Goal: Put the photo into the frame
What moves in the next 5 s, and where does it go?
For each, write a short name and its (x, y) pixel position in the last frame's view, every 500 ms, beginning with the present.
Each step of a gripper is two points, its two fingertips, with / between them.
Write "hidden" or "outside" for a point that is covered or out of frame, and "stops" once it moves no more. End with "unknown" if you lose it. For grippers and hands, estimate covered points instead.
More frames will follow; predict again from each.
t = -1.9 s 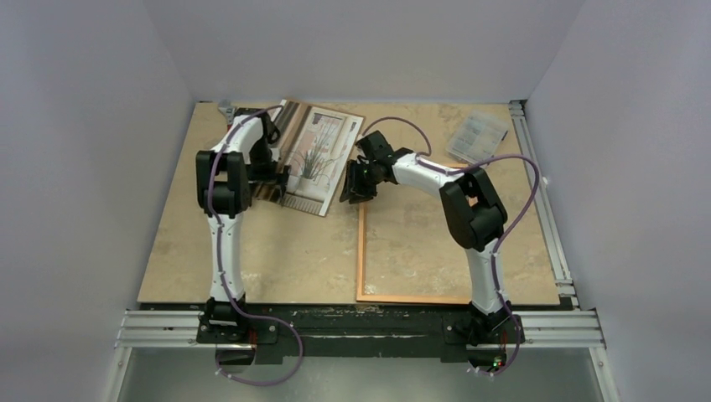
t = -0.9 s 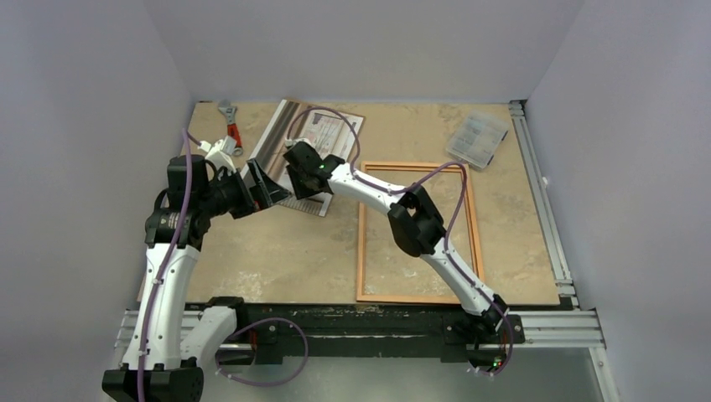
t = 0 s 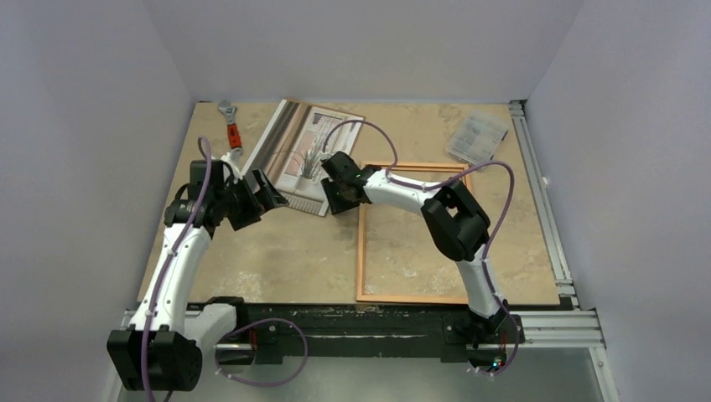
plant photo print: (301, 155) (301, 155) (307, 153) (312, 150) (313, 149) (314, 149) (315, 152) (296, 197) (294, 223) stops
clear glazing sheet: (301, 155) (301, 155) (307, 153) (312, 150) (313, 149) (314, 149) (315, 152) (296, 197) (294, 223) stops
robot's left gripper: (261, 217)/(286, 202) (284, 234)/(297, 217) (307, 209)/(313, 192) (323, 202)/(327, 187) (324, 200)/(330, 186) (325, 198)/(331, 184) (316, 202)/(323, 187) (276, 217)/(294, 202) (271, 236)/(294, 221) (249, 250)/(273, 233) (238, 261)/(260, 240)
robot's right gripper: (335, 211)/(342, 208) (336, 212)/(342, 213) (338, 212)/(344, 215) (345, 206)/(351, 210) (348, 192)/(354, 198) (342, 188)/(344, 193) (343, 198)/(343, 198) (336, 234)/(336, 234) (346, 262)/(358, 263) (342, 231)/(355, 229) (336, 230)/(348, 229)

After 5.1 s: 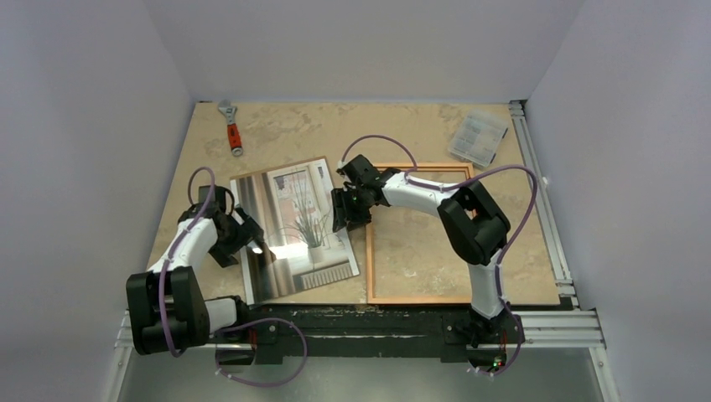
clear glazing sheet: (293, 228) (296, 227) (297, 227) (297, 227) (297, 227) (297, 227) (297, 227) (297, 227) (297, 227) (297, 227) (330, 230)
robot's left gripper: (239, 260)/(261, 240) (246, 251)/(265, 232) (249, 250)/(268, 232) (251, 247)/(269, 230) (252, 245)/(270, 228) (255, 242)/(272, 226) (255, 242)/(272, 226) (255, 242)/(272, 226) (255, 242)/(272, 226) (256, 241)/(272, 226) (256, 235)/(278, 218)
robot's right gripper: (334, 230)/(346, 229) (334, 222)/(346, 221) (334, 223)/(346, 223) (343, 224)/(355, 224) (340, 235)/(351, 235) (335, 225)/(346, 226) (346, 243)/(358, 243) (344, 245)/(354, 245) (341, 239)/(348, 242) (339, 239)/(340, 240) (376, 223)/(376, 223)

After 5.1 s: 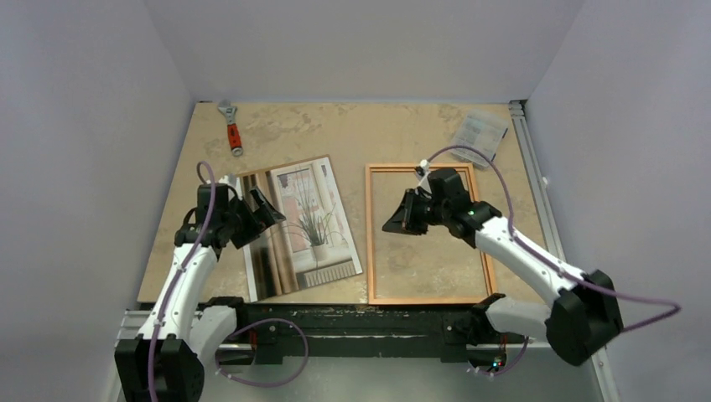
clear glazing sheet: (337, 231) (360, 260) (360, 260) (360, 260) (360, 260) (359, 254) (374, 220) (427, 177) (462, 162) (468, 159) (456, 166)
robot's left gripper: (260, 234)/(282, 218) (270, 236)/(294, 221) (289, 248)/(306, 237) (297, 247)/(313, 237) (300, 244)/(315, 235) (300, 244)/(316, 234) (289, 243)/(313, 230) (324, 237)/(350, 229) (372, 233)/(392, 233) (368, 238)/(379, 238) (363, 235)/(367, 235)
robot's right gripper: (384, 228)/(384, 228) (408, 264)/(428, 271) (405, 230)/(423, 236) (394, 209)/(405, 216) (389, 213)/(393, 216) (382, 223)/(382, 224) (389, 187)/(389, 187) (445, 139)/(445, 139) (482, 132)/(482, 132) (481, 135)/(481, 135) (472, 144)/(472, 144)

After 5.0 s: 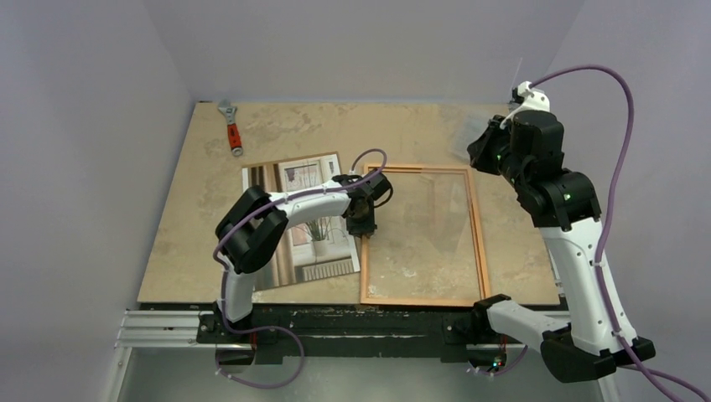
plant photo print: (301, 221) (289, 218) (280, 219) (270, 224) stops
wooden picture frame: (421, 234) (401, 229) (394, 229) stops
clear glazing sheet: (454, 167) (435, 175) (422, 182) (408, 191) (400, 199) (398, 205) (396, 211) (395, 216) (394, 220) stops
robot's left gripper: (362, 235)/(366, 234) (341, 232)/(345, 232) (332, 231)/(336, 231) (316, 227)/(342, 226) (311, 229)/(333, 225) (318, 238)/(328, 237) (323, 238)/(330, 236) (328, 237)/(331, 237) stops
robot's right gripper: (471, 145)/(471, 145) (454, 155)/(454, 155) (444, 157)/(444, 157) (433, 161)/(433, 161) (424, 162)/(424, 162) (424, 168)/(424, 168) (421, 173)/(421, 173) (418, 177)/(418, 177) (415, 183)/(415, 183) (410, 184)/(410, 184) (407, 185)/(407, 185)

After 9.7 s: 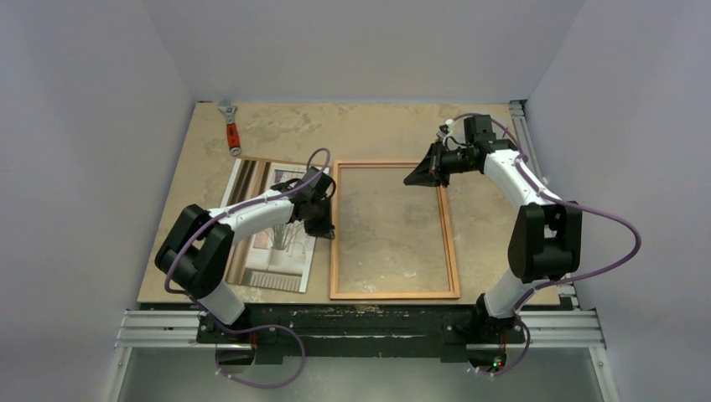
robot's right gripper: (405, 182)/(405, 182) (405, 182)/(405, 182) (405, 182)/(405, 182) (407, 185)/(407, 185) (408, 191)/(408, 191) (406, 189)/(406, 189) (405, 188)/(405, 188) (408, 192)/(408, 192) stops

